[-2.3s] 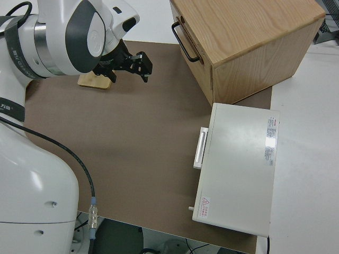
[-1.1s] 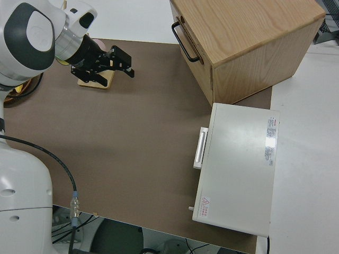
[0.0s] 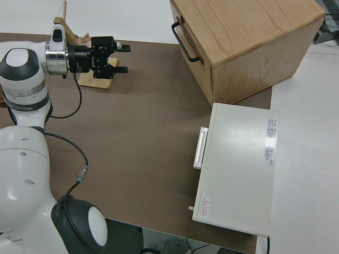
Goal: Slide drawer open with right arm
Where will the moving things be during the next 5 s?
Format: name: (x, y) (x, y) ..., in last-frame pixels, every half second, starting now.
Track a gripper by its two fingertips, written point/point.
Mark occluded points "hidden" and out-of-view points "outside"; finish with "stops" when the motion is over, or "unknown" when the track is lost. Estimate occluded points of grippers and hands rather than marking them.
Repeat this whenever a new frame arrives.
wooden drawer with black handle: (220, 33) (220, 33) (220, 33) (220, 33) (220, 33) (220, 33) (215, 35) (210, 38) (198, 44) (181, 52) (168, 58)
robot's right gripper: (131, 49)/(129, 69) (137, 44)/(140, 63) (153, 32)/(157, 51) (169, 29)/(170, 47) (178, 26)/(179, 42) (181, 27)/(182, 38) (183, 34)/(183, 37) (178, 36)/(178, 39) (157, 47)/(157, 50) (136, 58)/(137, 61) (125, 64)/(125, 67)

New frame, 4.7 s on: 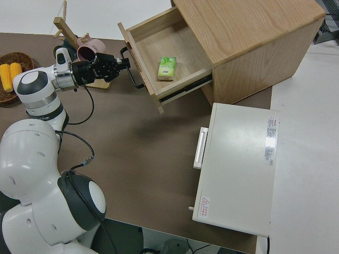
wooden drawer with black handle: (173, 56) (164, 60) (156, 64) stops
robot's right gripper: (130, 61)/(130, 64) (121, 66)/(122, 69) (113, 72)/(113, 74) (110, 73)/(111, 76) (105, 71)/(108, 81) (98, 69)/(104, 84) (85, 76)/(92, 91) (84, 85)/(85, 99) (82, 90)/(72, 100) (102, 91)/(79, 96) (136, 92)/(107, 90)

